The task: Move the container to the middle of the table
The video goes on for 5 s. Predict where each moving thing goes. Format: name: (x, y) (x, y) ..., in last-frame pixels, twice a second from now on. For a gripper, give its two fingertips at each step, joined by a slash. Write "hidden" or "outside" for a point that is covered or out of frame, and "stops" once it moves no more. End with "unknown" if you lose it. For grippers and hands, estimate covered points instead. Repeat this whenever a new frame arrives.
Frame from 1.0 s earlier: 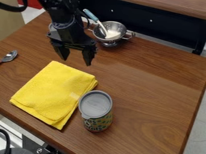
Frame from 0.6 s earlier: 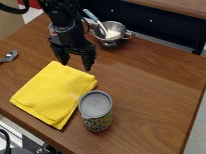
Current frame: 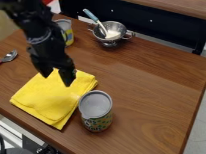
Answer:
peas and carrots can: (96, 111) (96, 111) (96, 111) (96, 111) (97, 110) (107, 96) (116, 80) (123, 63) (122, 59) stops
black robot gripper: (45, 77)/(68, 86) (45, 100)/(65, 112) (58, 119)/(80, 134) (66, 126)/(89, 142) (71, 115)/(94, 127) (84, 103)/(107, 113) (97, 88)/(121, 95) (107, 72)/(130, 76) (102, 71)/(124, 75) (91, 74)/(113, 79) (84, 75)/(107, 81)

